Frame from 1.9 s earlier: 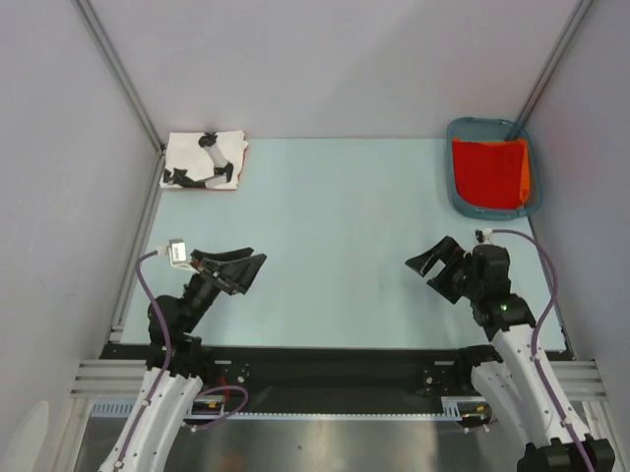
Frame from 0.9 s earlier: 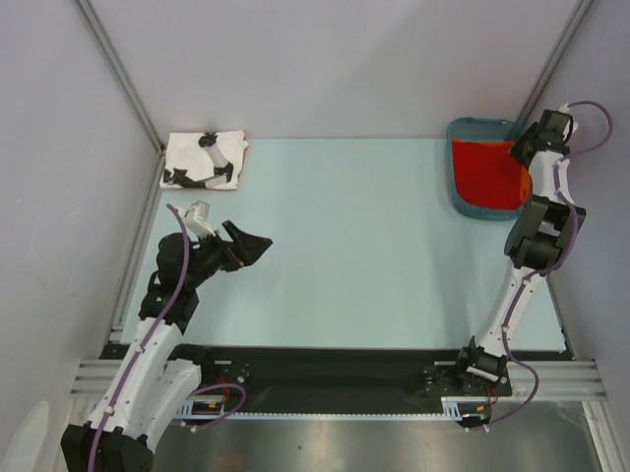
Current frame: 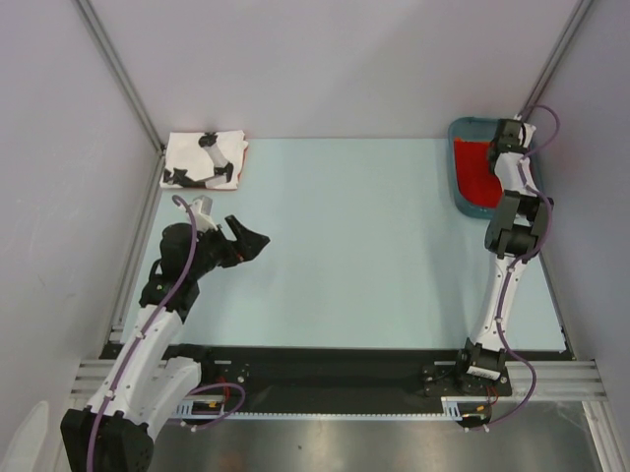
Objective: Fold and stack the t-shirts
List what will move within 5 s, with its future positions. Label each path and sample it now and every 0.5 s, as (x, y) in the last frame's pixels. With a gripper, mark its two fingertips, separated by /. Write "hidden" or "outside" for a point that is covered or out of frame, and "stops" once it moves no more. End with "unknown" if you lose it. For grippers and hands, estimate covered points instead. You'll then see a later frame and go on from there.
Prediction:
red t-shirt: (489, 173) (492, 138) (424, 128) (365, 236) (352, 261) (352, 261) (352, 261) (352, 262) (387, 210) (458, 193) (443, 257)
robot's left gripper: (244, 244)/(266, 238) (237, 247)/(260, 236) (235, 242)/(258, 231) (273, 247)/(298, 244) (338, 212)/(360, 217) (381, 231)/(394, 242) (376, 225)/(388, 234) (383, 225)/(383, 225) (387, 169)/(387, 169) (270, 57)/(270, 57) (258, 128)/(275, 133)
robot's right gripper: (508, 177)/(508, 177) (515, 107)/(515, 107) (414, 111)/(423, 111) (396, 260)/(420, 266) (397, 243)/(415, 253) (411, 278)/(421, 287) (404, 280)/(414, 290) (402, 281)/(402, 281) (429, 202)/(429, 202) (538, 139)/(538, 139) (452, 121)/(452, 121)

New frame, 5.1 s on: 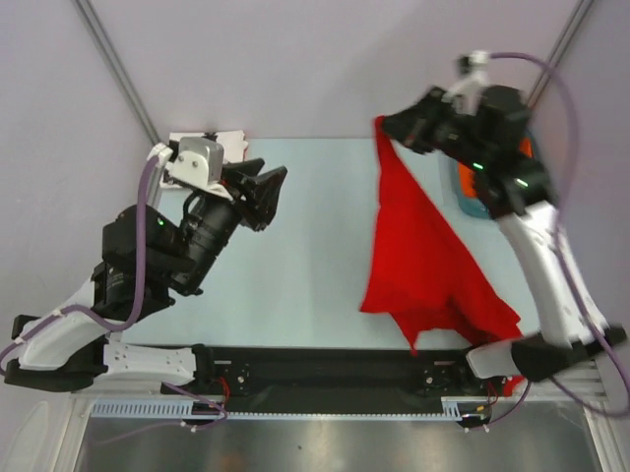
red t-shirt: (432, 272) (386, 273) (391, 275) (385, 268) (363, 239) stops
robot's left gripper: (262, 159)/(282, 165) (231, 196)/(262, 198) (333, 247)/(354, 248) (316, 228)/(335, 219) (279, 210)/(300, 202) (300, 266)/(315, 264) (300, 280)/(321, 282) (310, 279)/(328, 280) (310, 291)/(324, 290) (307, 286)/(320, 284) (313, 288)/(317, 287)
robot's right gripper: (379, 122)/(379, 123) (357, 192)/(373, 201) (423, 270)/(439, 281) (400, 246)/(416, 253) (385, 205)/(402, 211) (447, 240)/(463, 252) (437, 264)/(451, 276) (434, 259)/(447, 271) (432, 262)/(445, 274) (432, 262)/(444, 275) (435, 280)/(444, 292)

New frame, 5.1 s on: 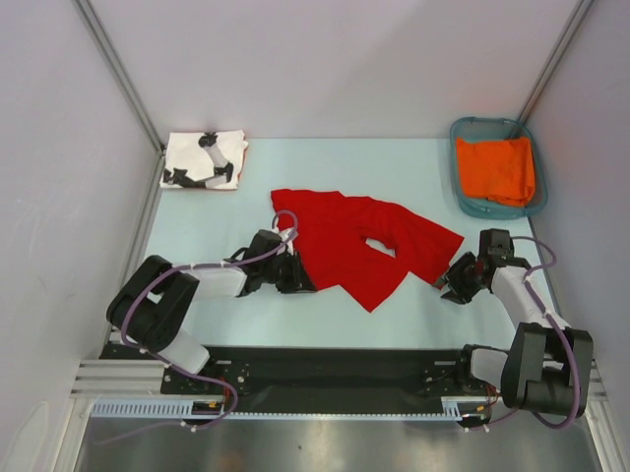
red t-shirt: (362, 240) (362, 240) (362, 239) (364, 238) (343, 221) (280, 234) (297, 293) (368, 275) (369, 261) (359, 216) (315, 186)
robot's left gripper: (314, 288)/(315, 288) (315, 280)/(315, 280) (316, 275)/(316, 275) (316, 265)/(316, 265) (288, 131)/(288, 131) (72, 135)/(72, 135) (163, 73)/(163, 73) (312, 139)/(312, 139) (323, 134)/(323, 134) (318, 92)/(318, 92) (218, 35)/(218, 35)
robot's right gripper: (435, 284)/(443, 295) (441, 283)/(448, 292) (437, 280)/(445, 288) (439, 279)/(439, 280) (453, 188)/(453, 188) (533, 177)/(533, 177) (502, 169)/(502, 169) (471, 207)/(471, 207) (476, 188)/(476, 188) (476, 180)/(476, 180) (506, 132)/(506, 132)

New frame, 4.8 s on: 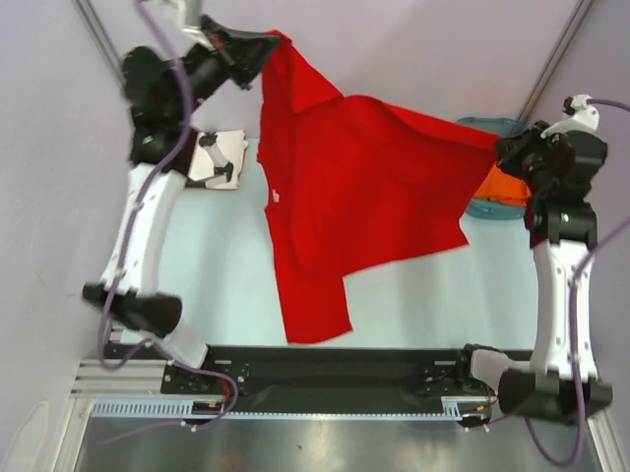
red t-shirt: (350, 176) (261, 201) (334, 250) (350, 263) (353, 255) (353, 260) (354, 267) (354, 274) (354, 279) stops
robot's left gripper: (278, 35)/(278, 35) (36, 108)/(36, 108) (228, 20)/(228, 20) (301, 151)/(301, 151) (319, 115)/(319, 115) (324, 131)/(324, 131) (310, 143)/(310, 143) (295, 168)/(295, 168) (288, 190)/(288, 190) (276, 203)/(276, 203) (275, 219)/(275, 219)
robot's right gripper: (498, 141)/(498, 141) (542, 135)/(542, 135) (478, 131)/(478, 131) (458, 198)/(458, 198) (484, 197)/(484, 197) (484, 202)/(484, 202) (483, 218)/(483, 218) (480, 227)/(480, 227) (479, 231)/(479, 231) (476, 248)/(476, 248) (475, 258)/(475, 258)

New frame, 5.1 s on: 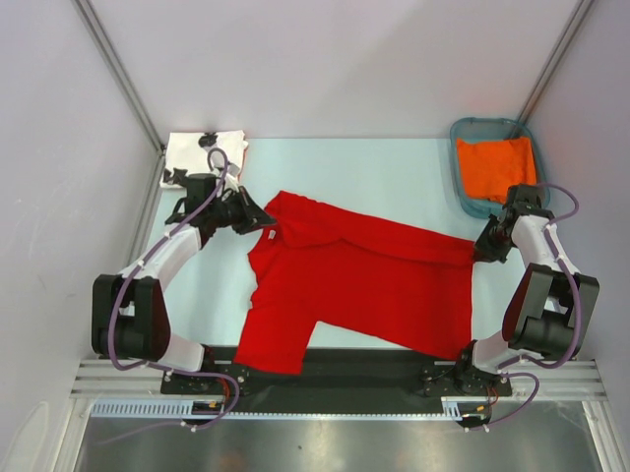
red t-shirt: (354, 280) (354, 280) (354, 280) (354, 280) (354, 280) (354, 279) (352, 274) (346, 251) stops
robot's left gripper: (275, 221)/(275, 221) (272, 236)/(272, 236) (252, 240)/(271, 232) (260, 185)/(275, 184) (270, 196)/(287, 195) (283, 202)/(287, 202) (281, 194)/(281, 194) (278, 160)/(278, 160) (260, 163)/(274, 160) (252, 186)/(268, 183) (263, 224)/(271, 221)
robot's right gripper: (475, 259)/(475, 259) (475, 259)/(475, 259) (466, 258)/(485, 271) (467, 227)/(484, 240) (464, 243)/(480, 253) (465, 242)/(476, 249) (467, 239)/(467, 239) (465, 231)/(465, 231) (468, 234)/(485, 245) (418, 208)/(435, 220) (311, 233)/(318, 239)

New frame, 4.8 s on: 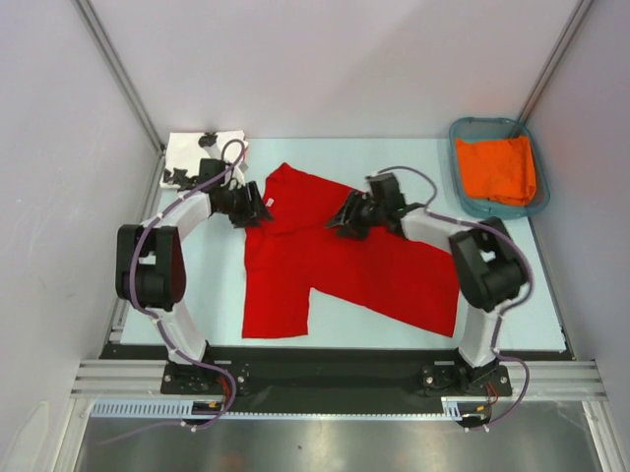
robot's left gripper: (260, 224)/(272, 219) (262, 227)/(274, 222) (271, 223)/(271, 223) (274, 187)/(274, 187) (279, 183)/(279, 183) (280, 178)/(280, 178) (281, 182)/(281, 182) (277, 189)/(277, 189) (266, 208)/(266, 208) (262, 225)/(262, 225) (261, 230)/(261, 230)
robot's right gripper: (327, 226)/(336, 233) (307, 228)/(313, 233) (312, 226)/(317, 231) (303, 237)/(306, 240) (296, 225)/(299, 230) (294, 217)/(298, 224) (291, 218)/(292, 221) (302, 222)/(302, 222) (301, 223)/(301, 223) (308, 244)/(308, 244) (308, 249)/(308, 249)

